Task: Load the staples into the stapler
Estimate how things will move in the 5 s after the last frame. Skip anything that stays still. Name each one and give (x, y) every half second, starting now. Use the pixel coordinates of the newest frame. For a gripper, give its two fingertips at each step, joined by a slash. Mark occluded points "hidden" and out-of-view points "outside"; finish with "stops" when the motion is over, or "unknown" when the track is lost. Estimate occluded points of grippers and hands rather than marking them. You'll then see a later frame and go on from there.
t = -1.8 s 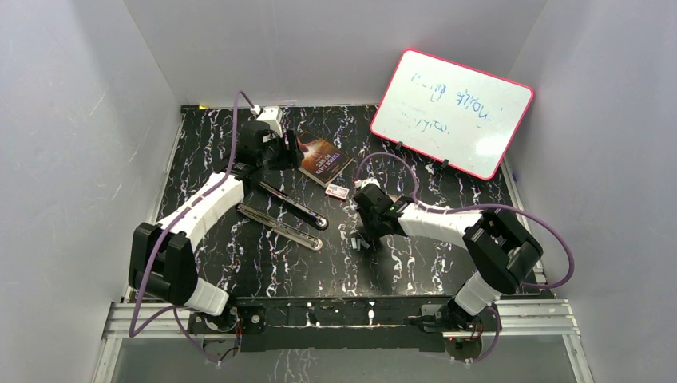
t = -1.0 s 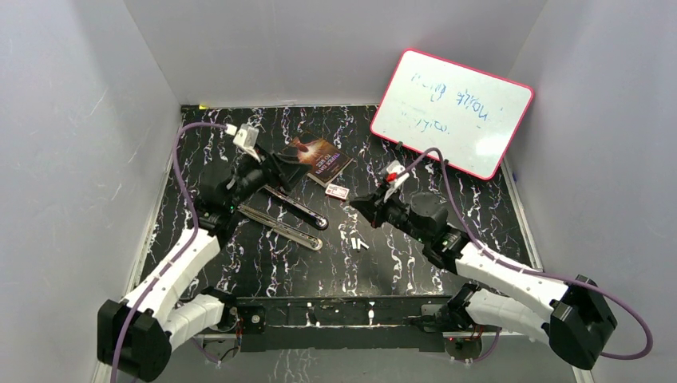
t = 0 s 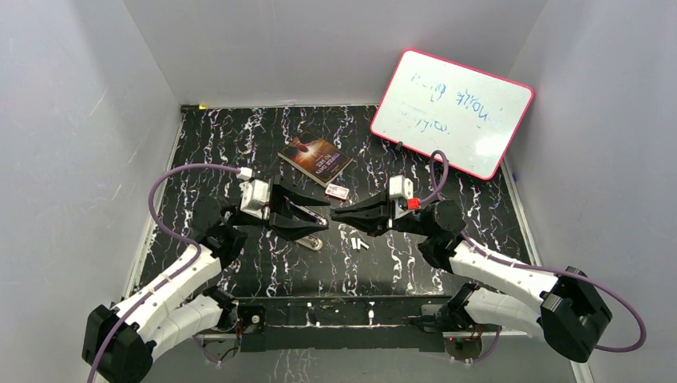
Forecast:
silver staple strip: (332, 214) (334, 215) (333, 215) (333, 215) (334, 217) (332, 218) hidden hidden hidden (309, 269) (309, 269)
left gripper: (330, 203)/(328, 226) (333, 203)/(331, 224) (333, 207)/(331, 220) (332, 210)/(331, 217) (334, 213)/(333, 220) (333, 214)/(333, 222) (325, 236)/(324, 244) (317, 259)/(314, 267) (313, 262)/(310, 270) (316, 256)/(311, 268) (322, 238)/(315, 255)
right gripper: (331, 211)/(331, 217) (333, 211)/(333, 219) (333, 212)/(333, 219) (333, 212)/(333, 219) (350, 199)/(345, 217) (379, 168)/(368, 188) (397, 158)/(386, 177) (399, 167)/(392, 192) (396, 171)/(391, 196) (389, 180)/(387, 203) (377, 200)/(380, 220)

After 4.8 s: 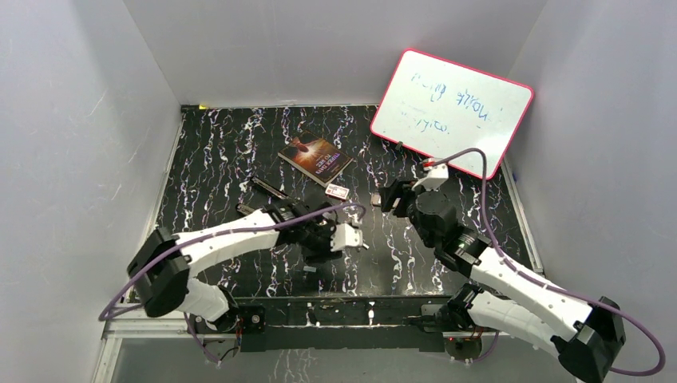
silver staple strip: (365, 245) hidden hidden hidden hidden (358, 222) (344, 227) (341, 231) stops
left gripper: (320, 246)/(315, 262) (324, 222)/(315, 240) (326, 206)/(315, 225) (326, 206)/(315, 225) (325, 201)/(321, 220) (327, 194)/(334, 213) (338, 204)/(338, 228) (342, 218)/(339, 236) (342, 222)/(340, 231) (340, 226)/(339, 235) (336, 234)/(335, 243)
right gripper: (381, 189)/(382, 211) (370, 222)/(375, 239) (363, 242)/(370, 255) (363, 243)/(369, 251) (363, 235)/(366, 239) (359, 220)/(357, 225) (346, 223)/(344, 230) (342, 227)/(340, 236) (342, 225)/(338, 236) (360, 206)/(352, 220) (381, 188)/(371, 206)

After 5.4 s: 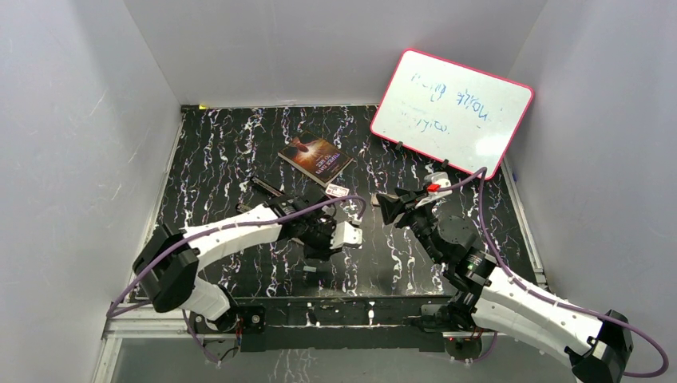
left gripper: (329, 251)/(324, 259) (328, 254)/(323, 262) (327, 256)/(323, 265) (325, 232)/(319, 248) (323, 199)/(314, 223) stops
right gripper: (379, 194)/(385, 223) (381, 194)/(388, 223) (383, 194)/(391, 223) (373, 206)/(380, 229) (359, 222)/(364, 236) (354, 235)/(362, 241) (354, 244)/(365, 247) stops

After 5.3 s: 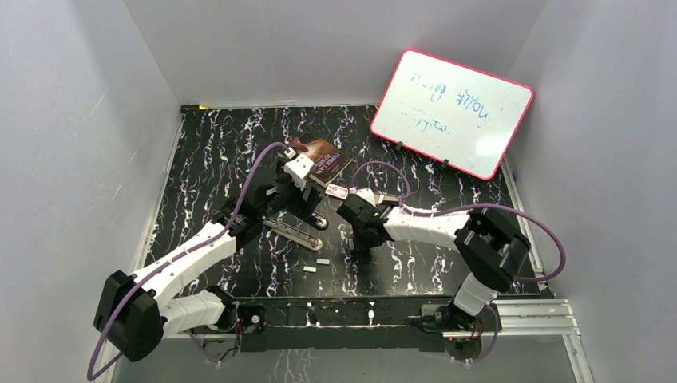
silver staple strip: hidden hidden (362, 225) (356, 233) (351, 241) (350, 240) (351, 233) (349, 223) stops
left gripper: (322, 195)/(312, 219) (322, 193)/(313, 218) (305, 169)/(324, 193) (316, 179)/(329, 205) (329, 191)/(334, 220) (331, 194)/(333, 224) (333, 195)/(335, 224) (340, 202)/(338, 229) (348, 204)/(345, 227) (351, 209)/(349, 226) (352, 212)/(350, 224)
right gripper: (355, 245)/(362, 248) (361, 242)/(366, 247) (362, 224)/(361, 228) (356, 230)/(355, 235) (350, 238)/(349, 244) (349, 237)/(348, 243) (351, 230)/(350, 237) (350, 219)/(349, 226) stops

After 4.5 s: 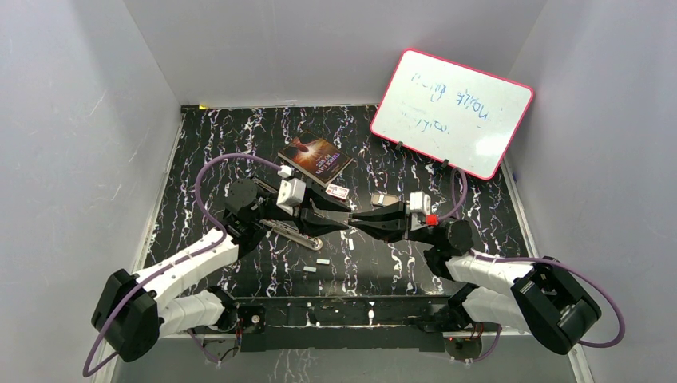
silver staple strip: (350, 219) (350, 220) (351, 220) (350, 220) hidden hidden hidden (292, 260) stops
left gripper: (351, 210)/(349, 226) (352, 213)/(350, 224) (352, 215)/(350, 223) (345, 218)/(344, 228) (321, 230)/(318, 239) (305, 245)/(301, 254) (297, 251)/(292, 260) (299, 246)/(292, 258) (320, 220)/(312, 241) (320, 219)/(309, 237) (320, 219)/(308, 236)
right gripper: (351, 215)/(350, 223) (352, 216)/(350, 224) (353, 213)/(350, 226) (365, 206)/(359, 234) (387, 193)/(371, 215) (384, 195)/(368, 217) (387, 195)/(370, 215) (395, 192)/(376, 208) (374, 205)/(383, 227) (354, 239)/(364, 251) (346, 248)/(356, 254)

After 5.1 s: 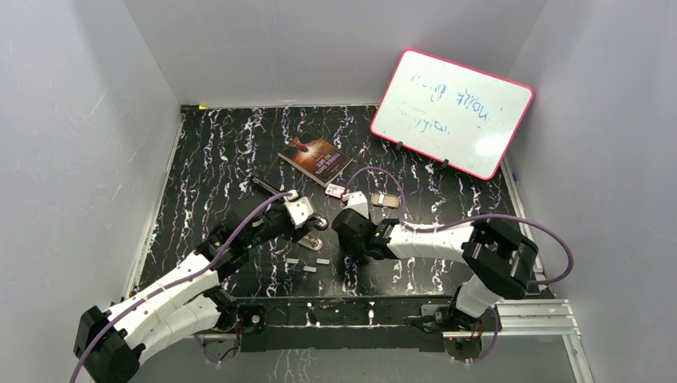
left gripper: (320, 219)/(308, 236) (320, 219)/(308, 236) (317, 217)/(305, 234) (310, 204)/(307, 225) (310, 183)/(327, 206) (324, 189)/(333, 216) (336, 199)/(338, 227) (350, 201)/(349, 226) (359, 209)/(357, 233) (362, 214)/(359, 229) (360, 216)/(358, 228)
right gripper: (345, 249)/(355, 253) (348, 246)/(354, 249) (349, 244)/(355, 248) (353, 236)/(356, 240) (362, 218)/(359, 223) (363, 214)/(361, 221) (355, 220)/(354, 227) (357, 217)/(356, 225) (358, 217)/(357, 225) (360, 216)/(358, 226) (365, 212)/(362, 233)

